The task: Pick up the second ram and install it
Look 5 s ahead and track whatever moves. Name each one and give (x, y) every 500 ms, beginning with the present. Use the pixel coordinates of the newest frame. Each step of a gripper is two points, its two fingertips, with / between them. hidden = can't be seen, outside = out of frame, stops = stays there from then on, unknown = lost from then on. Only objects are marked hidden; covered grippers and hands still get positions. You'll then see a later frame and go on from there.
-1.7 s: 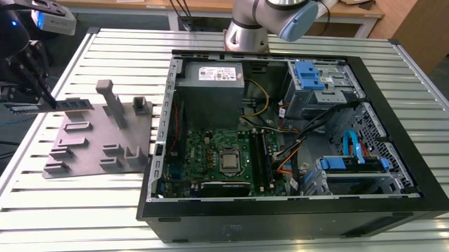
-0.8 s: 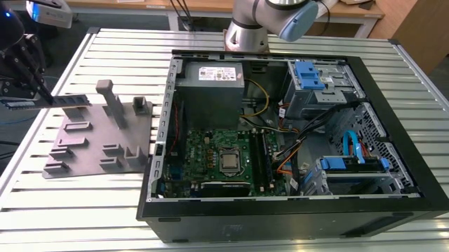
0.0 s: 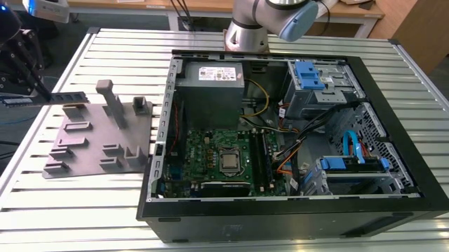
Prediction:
blue RAM stick: (41, 99) (39, 96) (36, 92) (33, 88) (30, 84) (27, 80) (24, 76) (22, 73) (22, 71) (26, 71) (29, 71)
gripper: (46, 99)/(45, 101) (43, 96)/(42, 98) (40, 92)/(39, 94) (37, 89)/(36, 91) (34, 85)/(33, 87) (31, 81)/(30, 83) (28, 77)/(27, 79) (24, 73)/(23, 75) (24, 72)/(23, 74) (24, 72)/(23, 74) (31, 72)/(30, 74)

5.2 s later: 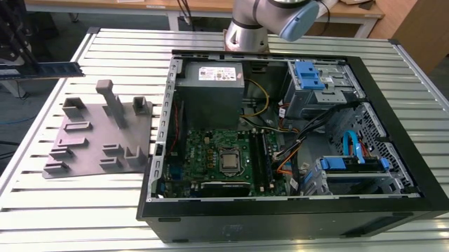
blue RAM stick: (31, 71) (43, 71) (54, 71) (62, 71) (72, 72) (82, 72) (91, 72) (100, 72) (110, 72) (119, 72) (128, 73)
gripper: (36, 72)/(35, 74) (47, 72)/(46, 74) (58, 72)/(58, 74) (68, 73)/(68, 75) (78, 73)/(77, 75) (87, 73)/(86, 75) (96, 73)/(95, 75) (104, 73)/(104, 75) (114, 74)/(113, 75) (123, 74)/(123, 76) (131, 74)/(131, 76)

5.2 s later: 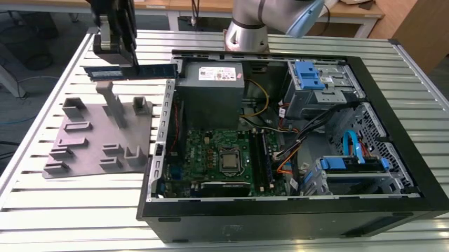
blue RAM stick: (131, 73) (139, 73) (147, 73) (156, 73) (164, 73) (172, 73) (180, 74) (188, 74) (195, 74) (199, 74) (203, 74)
gripper: (135, 74)/(134, 76) (143, 74)/(142, 76) (151, 74)/(151, 76) (159, 74)/(158, 76) (166, 75)/(166, 77) (174, 75)/(174, 77) (182, 75)/(182, 77) (189, 75)/(190, 77) (197, 75)/(197, 77) (204, 75)/(204, 77) (206, 75)/(206, 77)

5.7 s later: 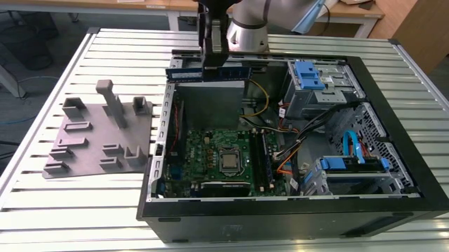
blue RAM stick: (209, 74) (214, 75) (221, 76) (229, 78) (234, 80) (237, 82) (240, 84) (243, 86) (246, 88) (250, 91) (253, 93)
gripper: (209, 76)/(209, 78) (215, 77)/(215, 79) (221, 78)/(221, 80) (229, 79)/(229, 81) (233, 81)/(234, 83) (237, 83)/(237, 85) (239, 85)/(240, 87) (242, 87)/(243, 89) (246, 89)/(247, 91) (250, 92)/(251, 93) (253, 94)/(254, 96)

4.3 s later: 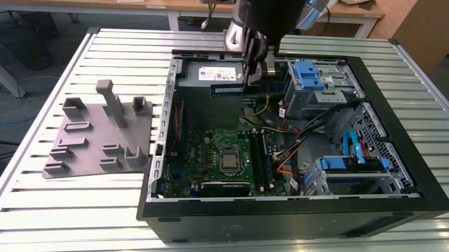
blue RAM stick: (248, 90) (252, 92) (254, 94) (256, 97) (258, 99) (258, 103) (258, 108) (258, 115) (257, 121) (257, 124) (257, 127)
gripper: (249, 91)/(249, 93) (252, 93)/(253, 95) (255, 95)/(255, 97) (256, 97)/(257, 99) (258, 100)/(259, 101) (259, 103)/(260, 104) (259, 108)/(260, 110) (259, 116)/(260, 118) (259, 123)/(259, 125) (259, 126)/(259, 128) (259, 129)/(259, 131)

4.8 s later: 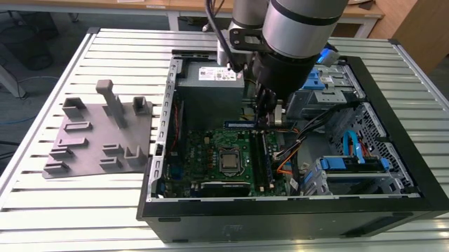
blue RAM stick: (257, 125) (257, 130) (257, 134) (256, 138) stops
gripper: (259, 127)/(259, 129) (259, 132)/(259, 134) (258, 136)/(258, 138) (257, 139)/(257, 140) stops

